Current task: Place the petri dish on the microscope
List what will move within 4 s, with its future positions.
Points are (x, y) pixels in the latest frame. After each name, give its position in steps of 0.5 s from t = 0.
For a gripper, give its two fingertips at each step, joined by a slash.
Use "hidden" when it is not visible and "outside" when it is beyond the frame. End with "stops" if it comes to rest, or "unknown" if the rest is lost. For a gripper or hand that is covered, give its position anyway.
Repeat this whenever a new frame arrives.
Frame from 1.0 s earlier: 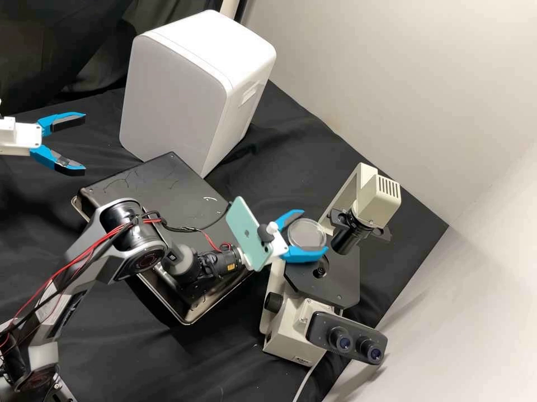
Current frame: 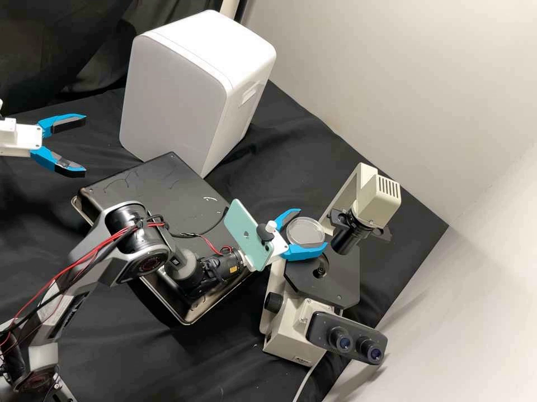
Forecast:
right gripper: (300, 210)/(327, 245) (304, 212)/(330, 246) (303, 213)/(331, 247) (303, 216)/(331, 251) (300, 215)/(332, 255) (296, 214)/(333, 259) (294, 214)/(334, 264) (290, 211)/(334, 258) (286, 209)/(332, 253)

